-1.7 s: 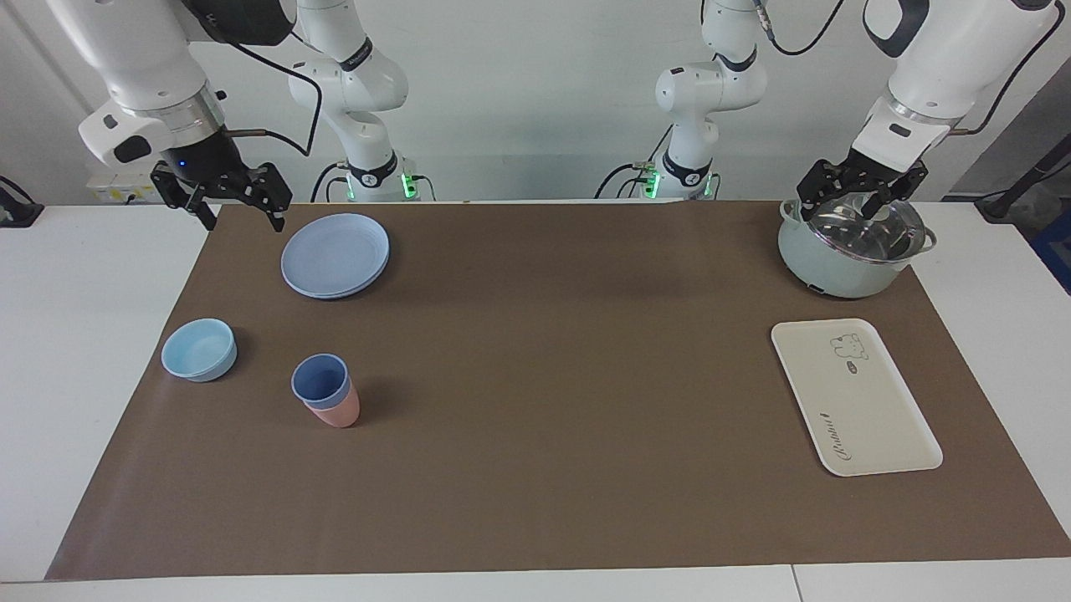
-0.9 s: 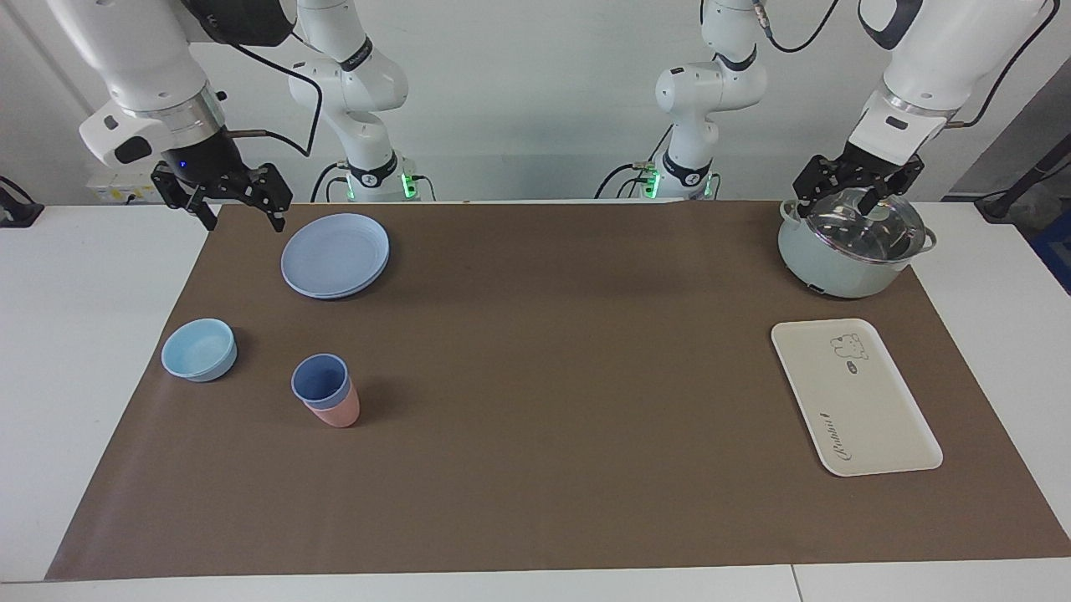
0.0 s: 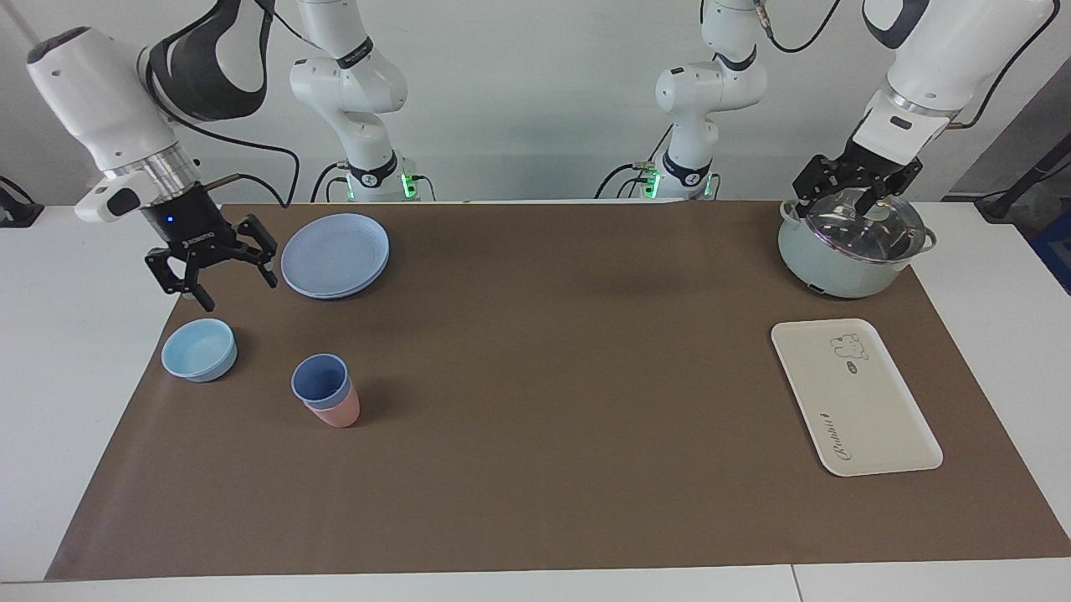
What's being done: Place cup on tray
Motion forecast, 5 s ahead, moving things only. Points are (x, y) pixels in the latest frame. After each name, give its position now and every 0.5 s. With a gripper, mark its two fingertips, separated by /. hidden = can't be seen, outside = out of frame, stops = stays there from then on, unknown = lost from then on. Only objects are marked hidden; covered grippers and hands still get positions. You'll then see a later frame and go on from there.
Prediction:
blue cup: (325, 386) (325, 386) (325, 386) (325, 386) (326, 386) (328, 389) (337, 379) (360, 349) (402, 323) (449, 304) (479, 287)
pink cup: (330, 398) (330, 398) (330, 398) (330, 398) (331, 398) (333, 400) (342, 389) (361, 356) (394, 325) (433, 305) (456, 289)
robot's left gripper: (804, 213)/(859, 210) (802, 215)/(857, 213) (800, 218)/(855, 215) (798, 220)/(852, 217) (797, 219)/(851, 216) (798, 218)/(852, 215) (796, 218)/(850, 215) (756, 216)/(810, 216) (664, 210)/(708, 222) (562, 230)/(596, 247) (529, 283)/(560, 292)
robot's right gripper: (214, 310)/(273, 288) (226, 355)/(275, 320) (264, 392)/(307, 355) (293, 410)/(334, 374) (314, 414)/(355, 378) (320, 414)/(355, 383) (317, 413)/(357, 382) (330, 374)/(371, 341) (372, 346)/(412, 315) (430, 321)/(467, 293) (447, 305)/(481, 278)

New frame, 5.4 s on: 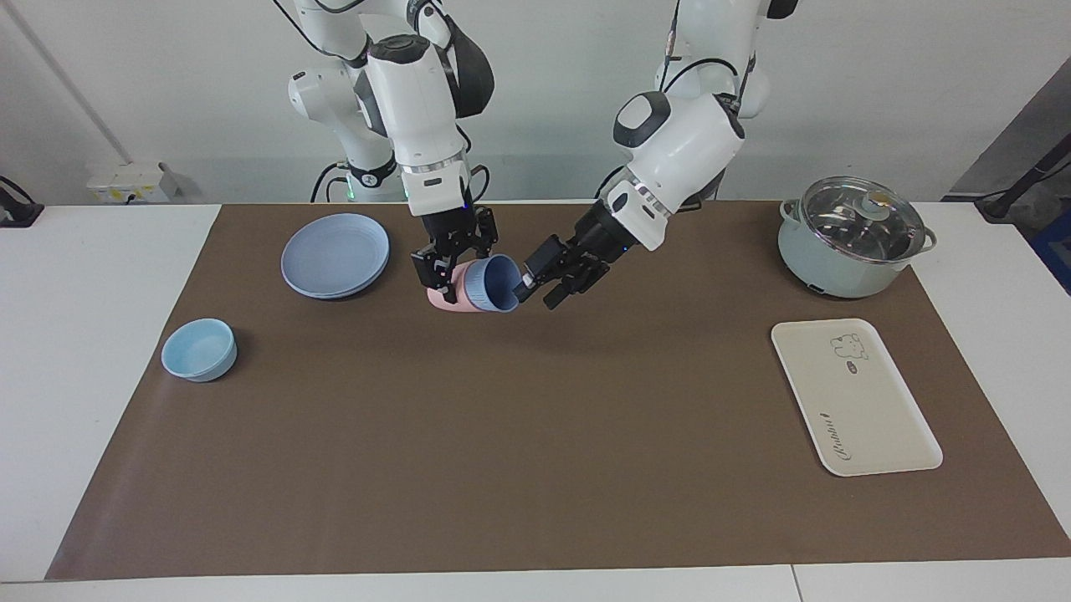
blue cup: (484, 284) (484, 284) (484, 286) (486, 284) (549, 285) (676, 308) (797, 322) (881, 329) (900, 352) (887, 374) (884, 381)
pink cup: (458, 288) (458, 288) (458, 288) (459, 288) (456, 289) (433, 305) (382, 344) (341, 381) (333, 402) stops
robot's left gripper: (520, 297)/(547, 304) (507, 311)/(533, 315) (500, 290)/(512, 292) (507, 291)/(510, 291) (568, 285)/(570, 286) (720, 311)/(722, 310) (823, 322)/(826, 322) (915, 328)/(918, 328) (926, 350)/(930, 349) (912, 373)/(915, 372) (909, 377)/(926, 373)
robot's right gripper: (453, 302)/(485, 275) (454, 302)/(485, 275) (452, 302)/(485, 275) (452, 301)/(484, 275) (453, 300)/(485, 274) (413, 321)/(454, 296) (358, 359)/(400, 328) (320, 403)/(361, 372) (315, 420)/(351, 389) (310, 421)/(350, 385) (298, 410)/(342, 373)

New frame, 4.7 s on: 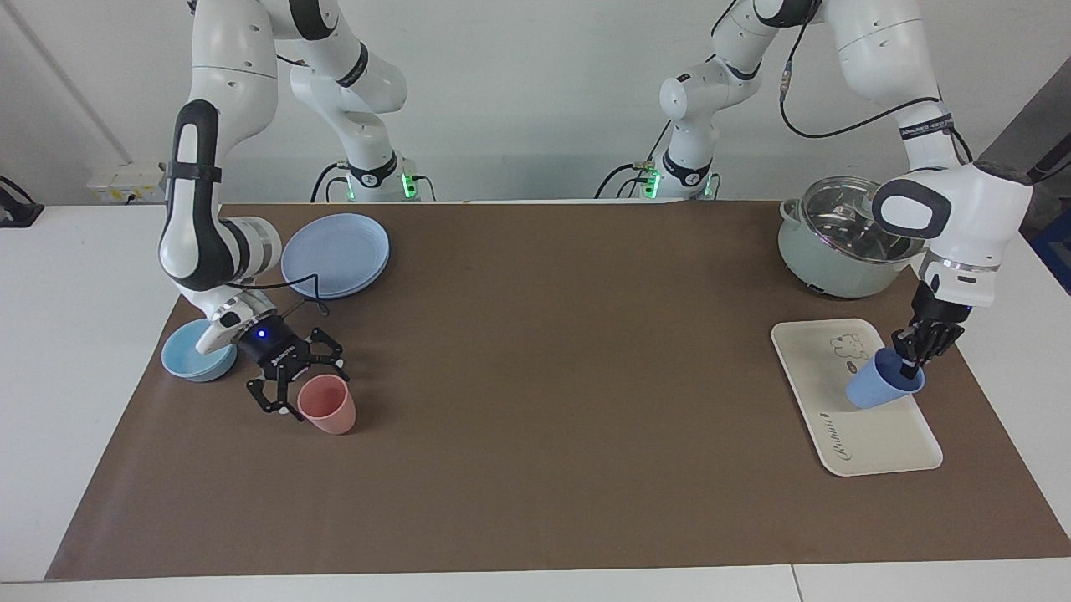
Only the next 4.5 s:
robot's left gripper: (910, 375)/(913, 374) (905, 378)/(938, 370) (874, 344)/(926, 344) (793, 305)/(850, 310) (800, 244)/(859, 247) (802, 237)/(859, 238) (813, 230)/(873, 230) (826, 223)/(887, 223) (819, 227)/(879, 227) (801, 227)/(862, 229)
robot's right gripper: (306, 420)/(348, 384) (292, 394)/(338, 356) (268, 352)/(315, 314) (259, 343)/(314, 311) (272, 320)/(331, 300) (256, 244)/(317, 240) (220, 202)/(285, 201) stops

